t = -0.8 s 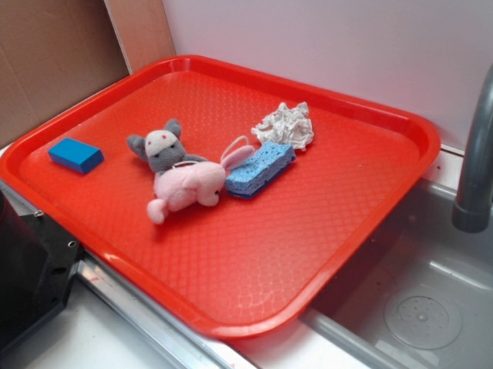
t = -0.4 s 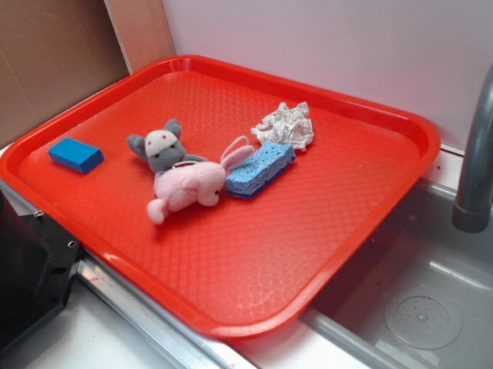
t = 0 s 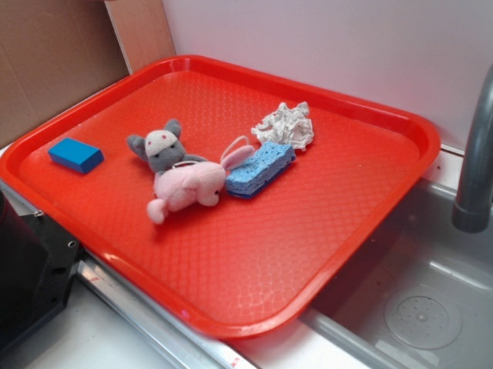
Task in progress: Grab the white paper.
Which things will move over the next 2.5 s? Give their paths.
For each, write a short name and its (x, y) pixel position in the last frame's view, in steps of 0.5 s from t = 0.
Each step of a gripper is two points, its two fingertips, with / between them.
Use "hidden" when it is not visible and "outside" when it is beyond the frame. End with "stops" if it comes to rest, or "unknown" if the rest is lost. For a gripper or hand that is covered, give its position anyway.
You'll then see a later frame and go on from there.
robot's right gripper: (55, 9)/(111, 11) (160, 51)/(223, 39) (236, 102)/(297, 96) (267, 131)/(326, 130) (277, 145)/(326, 144) (278, 145)/(303, 146)

